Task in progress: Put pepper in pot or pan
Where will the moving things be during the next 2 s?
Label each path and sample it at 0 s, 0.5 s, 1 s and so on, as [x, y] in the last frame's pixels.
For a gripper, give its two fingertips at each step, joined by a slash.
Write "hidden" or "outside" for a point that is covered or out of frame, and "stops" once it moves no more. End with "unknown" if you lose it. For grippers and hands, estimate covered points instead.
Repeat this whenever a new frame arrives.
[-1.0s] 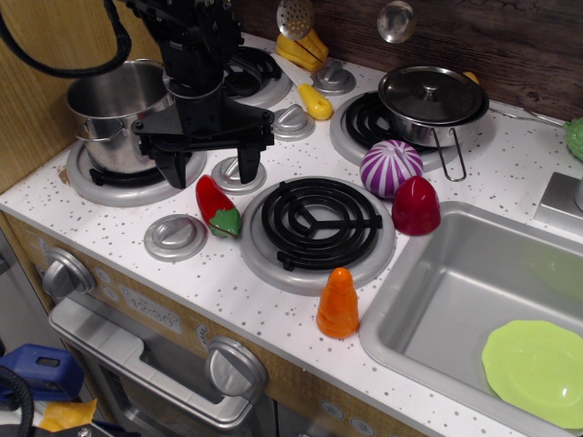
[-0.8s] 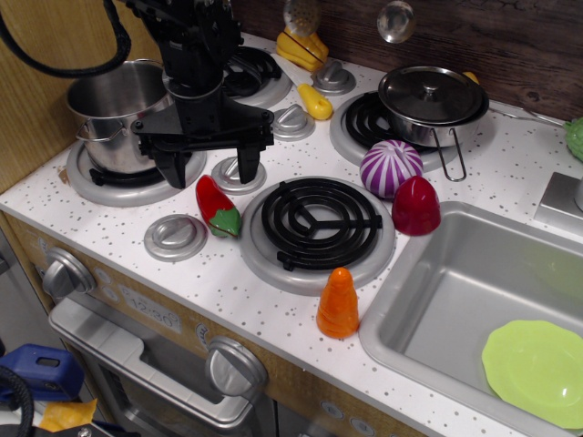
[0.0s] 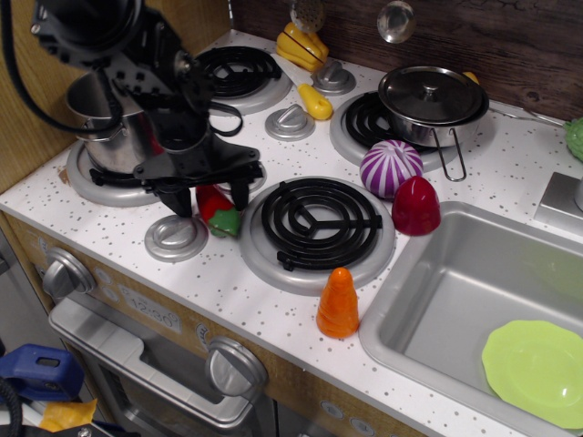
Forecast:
red toy pepper with green stem: [217, 208] [192, 167] [159, 95] [93, 39] [118, 107]
black robot gripper: [186, 218]/[241, 210] [169, 171]/[216, 169] [133, 96]/[185, 103] [74, 30]/[121, 42] [80, 52]/[133, 64]

